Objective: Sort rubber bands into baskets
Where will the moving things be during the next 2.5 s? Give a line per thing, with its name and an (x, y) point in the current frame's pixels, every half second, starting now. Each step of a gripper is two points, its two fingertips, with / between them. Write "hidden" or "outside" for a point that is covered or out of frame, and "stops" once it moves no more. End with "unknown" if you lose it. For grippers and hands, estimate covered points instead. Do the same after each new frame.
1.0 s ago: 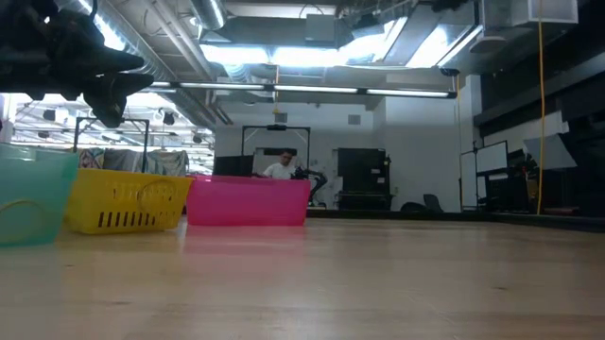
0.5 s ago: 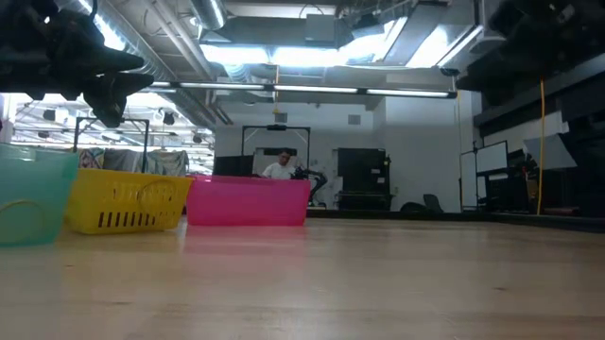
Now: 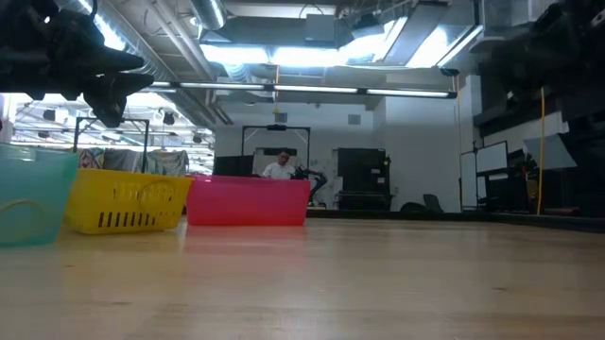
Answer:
robot's right gripper: (488, 57)/(474, 74) (498, 72)/(481, 87) (504, 70)/(483, 84) stops

